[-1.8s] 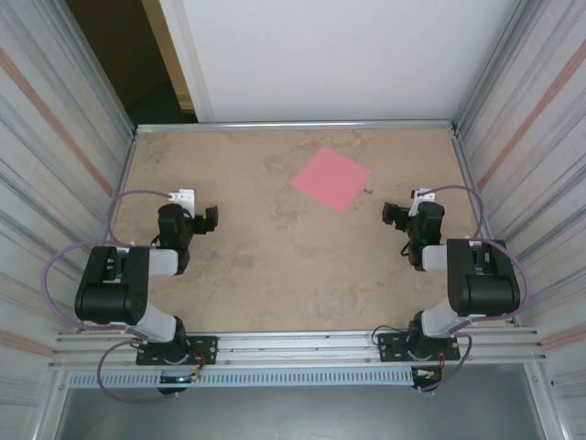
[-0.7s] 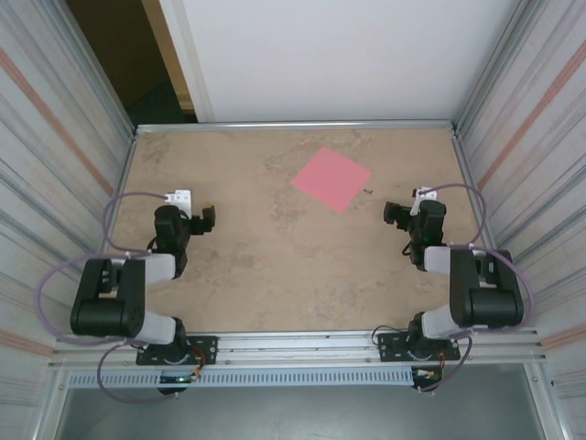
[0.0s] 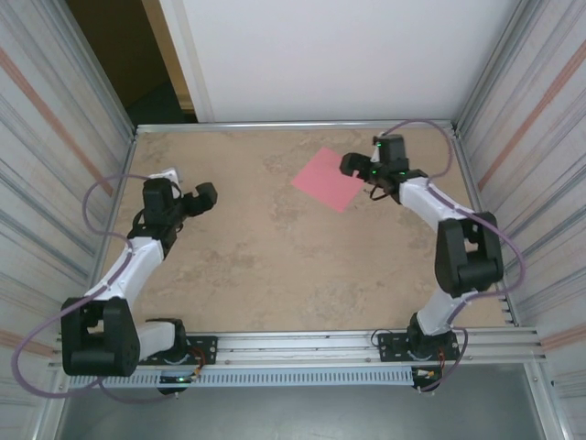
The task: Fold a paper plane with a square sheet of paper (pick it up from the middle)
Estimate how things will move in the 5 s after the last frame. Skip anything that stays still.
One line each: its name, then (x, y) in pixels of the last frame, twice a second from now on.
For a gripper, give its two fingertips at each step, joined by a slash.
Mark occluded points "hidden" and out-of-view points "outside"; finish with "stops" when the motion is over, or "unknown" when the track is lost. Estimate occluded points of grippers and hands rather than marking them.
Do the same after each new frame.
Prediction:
pink square paper sheet: (331, 179) (331, 179) (325, 200) (319, 220) (316, 234) (316, 235) (312, 236) (299, 244) stops
robot's left gripper: (183, 198)/(210, 189) (200, 203)/(224, 193) (208, 204)/(231, 195) (214, 203)/(237, 194) (236, 203)/(260, 197) (274, 215)/(293, 210) (273, 220)/(291, 213) (257, 227)/(274, 218) (268, 246)/(283, 238) stops
robot's right gripper: (346, 164)/(371, 171) (311, 164)/(335, 175) (308, 171)/(331, 182) (303, 194)/(327, 197) (304, 232)/(330, 232) (333, 220)/(350, 230) (323, 217)/(338, 223) (305, 222)/(320, 225) (319, 225)/(329, 229) (316, 235)/(328, 239) (315, 235)/(328, 239)

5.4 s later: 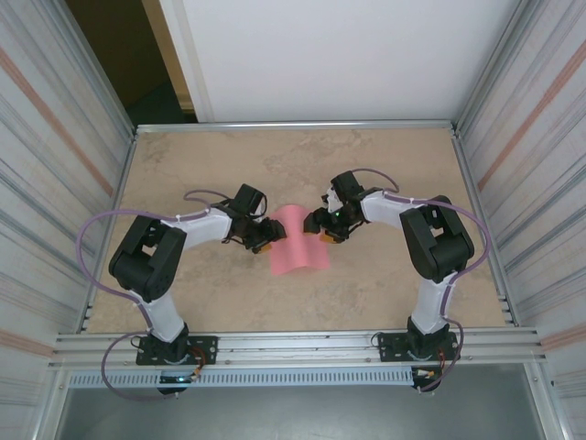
pink square paper sheet: (298, 239) (297, 237) (297, 236) (297, 236) (298, 234) (301, 217) (307, 181) (302, 175) (299, 172) (299, 178) (296, 180)
robot's left gripper: (272, 246)/(284, 239) (274, 246)/(284, 240) (278, 245)/(286, 240) (281, 244)/(286, 241) (282, 243)/(287, 240) (263, 220)/(269, 216) (263, 192)/(274, 176) (282, 183)/(289, 168) (283, 175)/(286, 170) (283, 175)/(283, 174) (291, 173)/(291, 173)
robot's right gripper: (304, 233)/(319, 238) (297, 230)/(315, 238) (289, 233)/(309, 238) (291, 232)/(308, 236) (295, 232)/(304, 235) (301, 213)/(307, 216) (303, 174)/(306, 178) (297, 166)/(298, 171) (303, 166)/(305, 171) (305, 176)/(309, 183) (344, 172)/(356, 184)

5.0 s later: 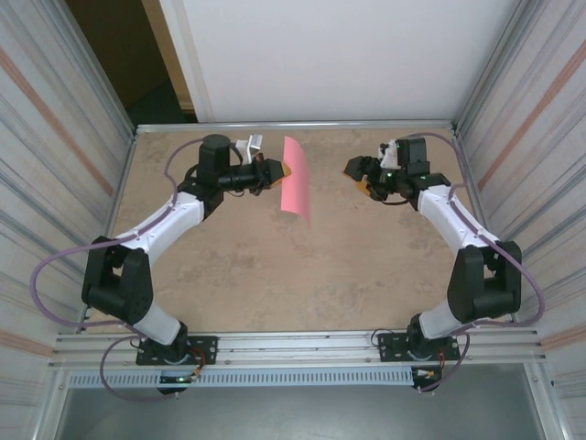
pink square paper sheet: (296, 180) (288, 204) (279, 226) (283, 231) (290, 233) stops
robot's left gripper: (290, 173)/(290, 173) (270, 193)/(270, 193) (259, 212)/(259, 212) (264, 213)/(264, 213) (280, 213)/(283, 212) (288, 217)/(298, 213) (290, 223)/(291, 223) (290, 227)/(290, 227) (290, 227)/(290, 227) (290, 227)/(290, 227) (281, 218)/(288, 215)
robot's right gripper: (343, 172)/(355, 184) (344, 185)/(360, 195) (301, 217)/(309, 221) (298, 223)/(304, 226) (299, 224)/(305, 227) (301, 223)/(306, 226) (307, 209)/(314, 215) (292, 215)/(299, 220) (291, 215)/(297, 220) (291, 213)/(293, 214) (299, 215)/(300, 215)

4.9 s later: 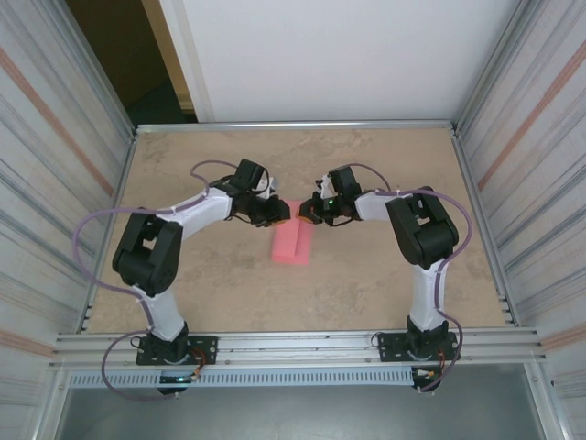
robot's left gripper: (285, 220)/(290, 218) (279, 229)/(292, 224) (282, 230)/(293, 225) (281, 233)/(293, 229) (281, 235)/(291, 232) (282, 237)/(294, 233) stops
robot's right gripper: (297, 215)/(297, 215) (305, 219)/(306, 219) (306, 219)/(306, 219) (308, 220)/(308, 221) (314, 208)/(321, 213) (323, 218)/(331, 223) (320, 220)/(328, 225) (315, 223)/(321, 226) (314, 222)/(318, 224) (308, 227)/(310, 228) (307, 229)/(309, 230)

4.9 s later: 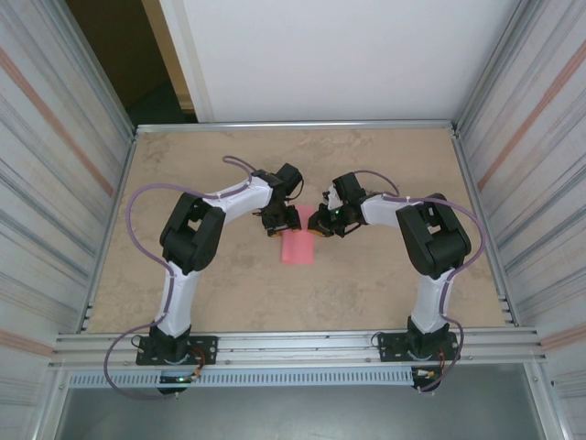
robot's left gripper: (280, 240)/(294, 237) (280, 240)/(294, 237) (281, 234)/(295, 230) (288, 210)/(295, 207) (305, 230)/(307, 229) (300, 232)/(302, 231) (288, 235)/(290, 234) (273, 227)/(275, 226) (293, 229)/(294, 229) (268, 217)/(269, 217) (293, 220)/(294, 220)

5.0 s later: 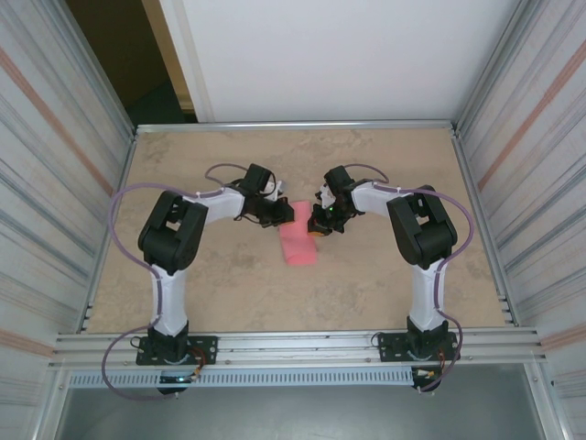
robot's left gripper: (293, 220)/(295, 220) (277, 212)/(278, 212) (284, 203)/(285, 202) (284, 206)/(285, 205) (273, 199)/(275, 198) (295, 232)/(296, 231) (288, 241)/(289, 241) (279, 236)/(281, 236) (292, 247)/(293, 247) (287, 252)/(289, 251) (283, 249)/(284, 249)

